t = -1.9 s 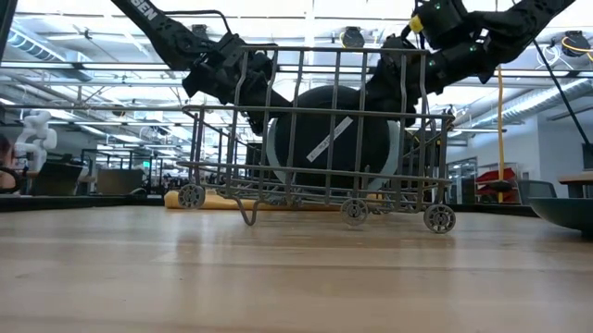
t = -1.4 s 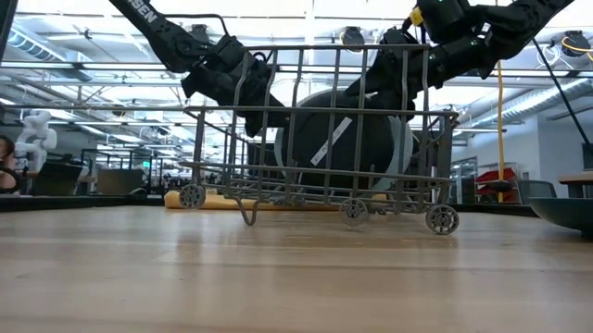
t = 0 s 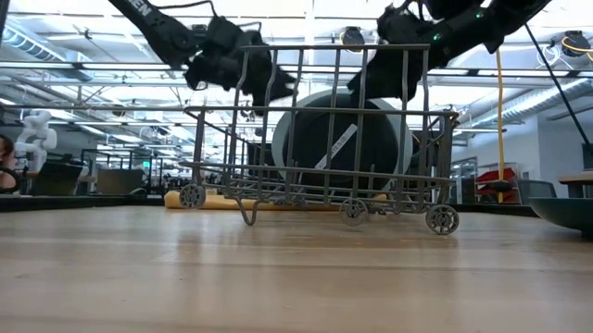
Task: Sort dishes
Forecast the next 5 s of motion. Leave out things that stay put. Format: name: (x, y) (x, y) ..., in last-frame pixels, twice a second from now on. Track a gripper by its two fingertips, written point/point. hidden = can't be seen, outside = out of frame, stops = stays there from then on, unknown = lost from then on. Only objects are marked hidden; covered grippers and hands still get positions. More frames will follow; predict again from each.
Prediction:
robot's left gripper: (298, 92)/(297, 82) (299, 34)/(293, 20) (306, 61)/(303, 49) (320, 35)/(318, 19) outside outside outside outside outside outside outside
robot's right gripper: (345, 86)/(349, 95) (343, 68)/(350, 72) (406, 27)/(407, 39) (506, 18)/(494, 41) outside outside outside outside outside outside outside

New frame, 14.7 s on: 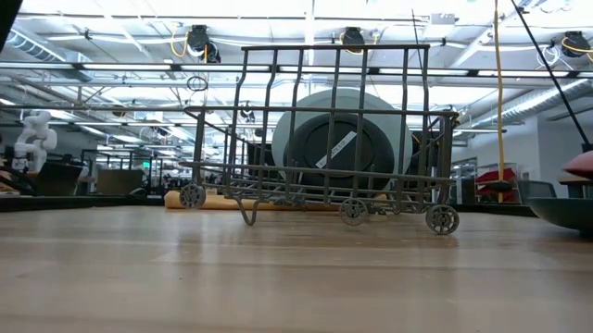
robot's left gripper: outside outside outside outside outside outside outside (585, 164)/outside outside outside outside

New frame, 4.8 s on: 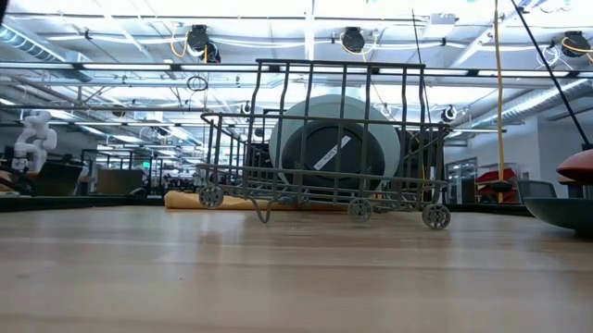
robot's left gripper: outside outside outside (195, 28)/(183, 9) (196, 27)/(185, 7) (193, 27)/(181, 8) (198, 18)/outside outside outside outside (585, 183)/outside
robot's right gripper: outside outside (404, 27)/(404, 28) (510, 89)/(557, 84) outside outside (549, 70)/outside outside outside outside outside

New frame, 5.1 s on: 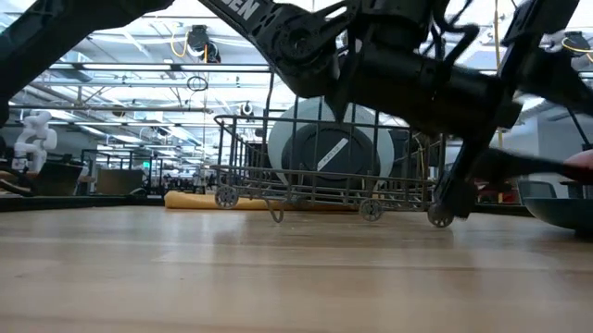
dark green plate: (574, 216) (574, 216) (574, 216) (574, 216) (574, 216) (574, 216) (574, 216) (566, 216) (550, 217) (542, 217) (542, 217)
red bowl: (583, 167) (583, 167) (583, 167) (583, 167) (584, 161) (585, 152) (586, 143) (583, 135) (580, 119) (580, 75) (582, 19)
robot's left gripper: (590, 169)/outside (580, 177)/outside (581, 176)/outside outside outside outside outside outside outside outside outside

